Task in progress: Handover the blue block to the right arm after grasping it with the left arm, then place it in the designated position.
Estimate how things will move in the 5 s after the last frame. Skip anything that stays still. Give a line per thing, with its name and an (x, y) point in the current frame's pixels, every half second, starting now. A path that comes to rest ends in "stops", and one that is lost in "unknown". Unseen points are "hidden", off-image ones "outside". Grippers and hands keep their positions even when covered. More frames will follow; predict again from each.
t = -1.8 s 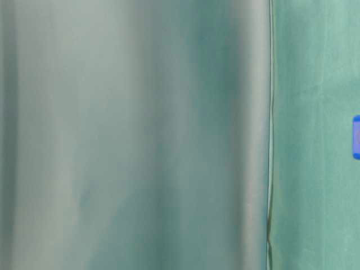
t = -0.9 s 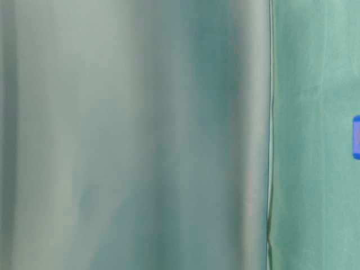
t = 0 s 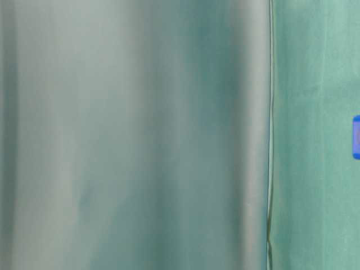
robot's left gripper: outside outside outside (56, 192) (76, 166) (112, 165) (120, 162) (120, 162) (120, 162) (165, 155) (285, 140)

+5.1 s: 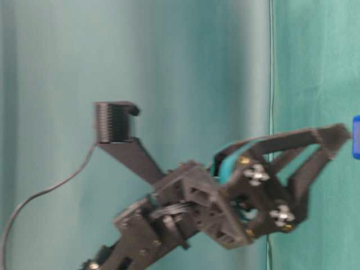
blue block: (357, 137) (356, 137) (356, 137) (355, 139) (311, 142) (214, 144) (100, 146) (80, 147) (80, 147) (72, 150) (45, 161)
robot's left gripper: (302, 139) outside outside outside (336, 150) (203, 150) (94, 154) (84, 156) (83, 155) (83, 155) (48, 170)

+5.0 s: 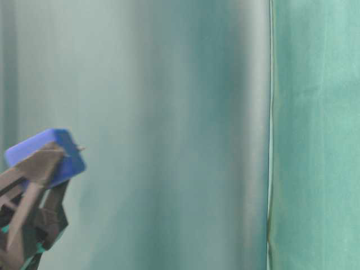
blue block: (46, 160) (24, 175) (23, 175) (24, 175) (24, 175) (24, 175) stops
robot's left gripper: (50, 169) (18, 187) (18, 187) (18, 186) (19, 186) (19, 186) stops

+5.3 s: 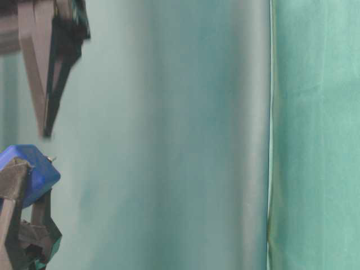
blue block: (27, 176) (25, 176) (22, 176) (18, 176) (18, 175) (22, 162) (32, 120) (33, 114) (50, 109) (63, 105) (65, 105)
robot's left gripper: (22, 186) (23, 186) (23, 187) (27, 187) (23, 188) (19, 212) (14, 247) (20, 249) (27, 250) stops
robot's right gripper: outside outside outside outside outside (4, 151) (10, 97) (7, 96) (28, 96) (39, 94) (41, 94)

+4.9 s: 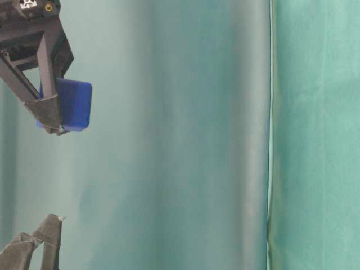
blue block: (65, 105) (66, 104) (84, 94) (117, 75) (139, 63) (203, 89) (277, 124) (350, 159) (352, 158) (357, 146) (358, 142)
robot's right gripper: (41, 94) (41, 93) (54, 90) (115, 61) (122, 57) (190, 96) (294, 149) (351, 178) stops

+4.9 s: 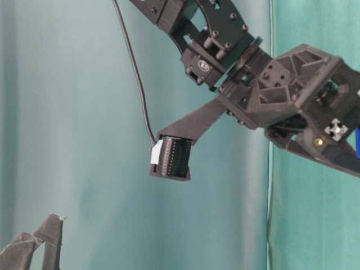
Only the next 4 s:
robot's left gripper: (30, 249) (29, 249) (30, 249) (29, 249) (29, 249) (30, 249) (29, 249) (47, 255) (57, 258)
robot's right gripper: (355, 178) (271, 164) (171, 133) (103, 84) (50, 47) (46, 47) (46, 47) (64, 44) (68, 43)

